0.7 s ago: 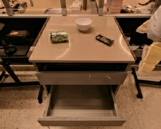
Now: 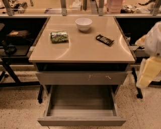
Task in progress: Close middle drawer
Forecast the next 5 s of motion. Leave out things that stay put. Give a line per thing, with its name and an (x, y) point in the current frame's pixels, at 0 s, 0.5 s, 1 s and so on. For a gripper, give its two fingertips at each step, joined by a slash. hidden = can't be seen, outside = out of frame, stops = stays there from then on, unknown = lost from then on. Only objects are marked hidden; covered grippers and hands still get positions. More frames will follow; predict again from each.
robot gripper: (136, 44)/(140, 86) (132, 66)/(135, 94) (128, 87)/(130, 101) (124, 103)/(125, 107) (121, 114)/(122, 117) (116, 119)/(116, 122) (113, 121)/(113, 123) (111, 122)/(112, 125) (107, 123)/(108, 126) (104, 124)/(104, 126) (104, 124)/(104, 126)

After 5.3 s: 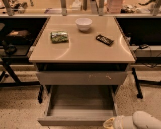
grey wooden drawer: (82, 105) (82, 103) (82, 96) (81, 90) (81, 88) stops
robot gripper: (104, 124)/(104, 126) (105, 118)/(102, 128) (104, 108)/(99, 127) (99, 97)/(96, 105) (97, 92)/(97, 94) (100, 99)/(99, 102) (101, 103)/(101, 105) (101, 103)/(101, 106) (102, 101)/(99, 109) (108, 93)/(102, 118) (112, 91)/(105, 116)

